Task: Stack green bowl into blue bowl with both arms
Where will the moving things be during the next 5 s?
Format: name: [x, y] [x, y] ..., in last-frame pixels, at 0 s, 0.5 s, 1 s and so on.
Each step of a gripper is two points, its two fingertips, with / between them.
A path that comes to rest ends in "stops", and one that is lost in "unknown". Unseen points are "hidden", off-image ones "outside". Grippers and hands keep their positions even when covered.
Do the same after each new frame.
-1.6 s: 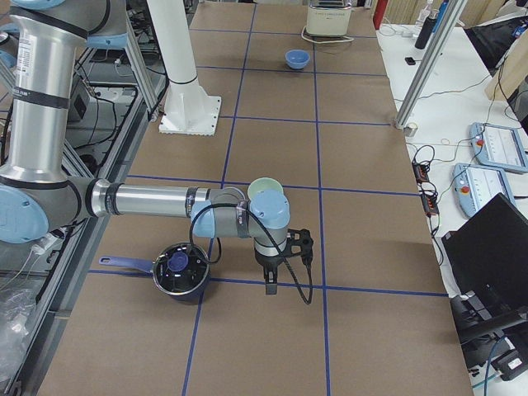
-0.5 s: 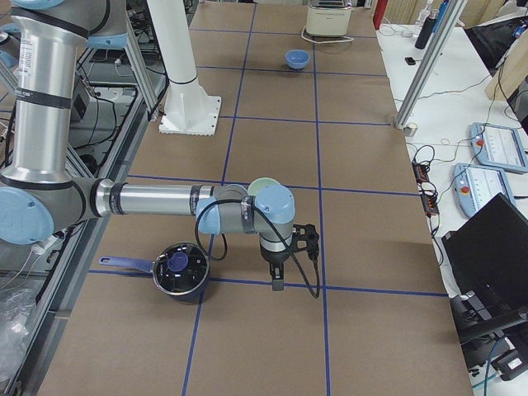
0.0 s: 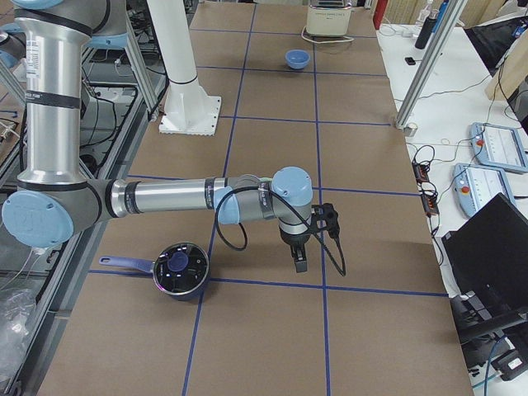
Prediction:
blue bowl: [297, 59] [297, 59] [297, 59] [297, 59] [297, 59] [299, 58] [301, 59] [296, 81] [291, 103] [288, 108] [286, 112]
robot's left gripper: outside outside [313, 9]/[306, 14] [304, 32]/[300, 38] [300, 47]/[296, 54] [300, 54]/[300, 55] [305, 54]/[305, 55] [298, 86]/[298, 86] [292, 100]/[291, 100] [288, 105]/[288, 105] [288, 108]/[288, 109]
robot's right gripper: [296, 237]/[302, 265] [308, 230]/[318, 257] [317, 208]/[325, 234] [318, 201]/[324, 223] stops

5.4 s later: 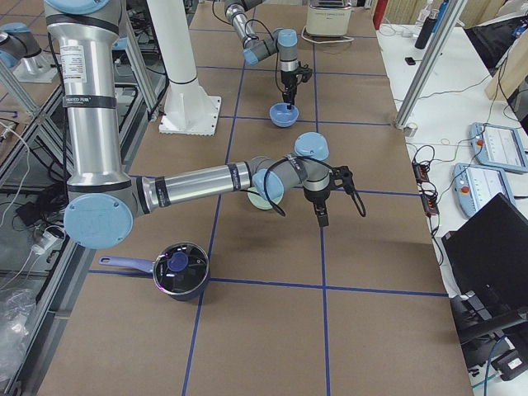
green bowl: [265, 193] [265, 193] [265, 193] [265, 193] [265, 193] [265, 193] [266, 192] [268, 191] [270, 189] [288, 160] [295, 130]
robot's left gripper: [291, 105]/[288, 110] [299, 87]/[292, 93] [314, 49]/[306, 55] [320, 5]/[312, 12] outside outside outside stops
robot's right gripper: [317, 203]/[323, 225] [317, 200]/[323, 222] [308, 175]/[311, 196] [280, 164]/[282, 185] [267, 166]/[267, 186] [264, 183]/[266, 202] [265, 196]/[267, 214] [266, 205]/[266, 209] [268, 205]/[268, 206] [288, 176]/[288, 177] [299, 126]/[299, 127]

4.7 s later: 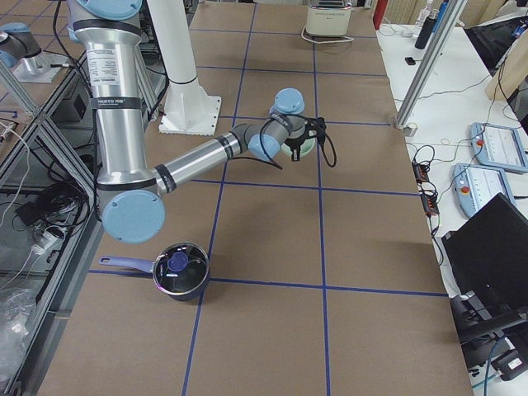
green bowl: [298, 143] [293, 122] [289, 104] [287, 107] [285, 110] stops
robot's right gripper: [297, 155]/[297, 156] [295, 115]/[295, 116] [285, 112]/[285, 113] [282, 118]/[281, 118] [281, 120]/[281, 121] [282, 119]/[281, 121] [303, 112]/[301, 124] [330, 140]/[333, 157] [314, 202]/[318, 225] [285, 245]/[283, 272] [276, 255]/[274, 283]

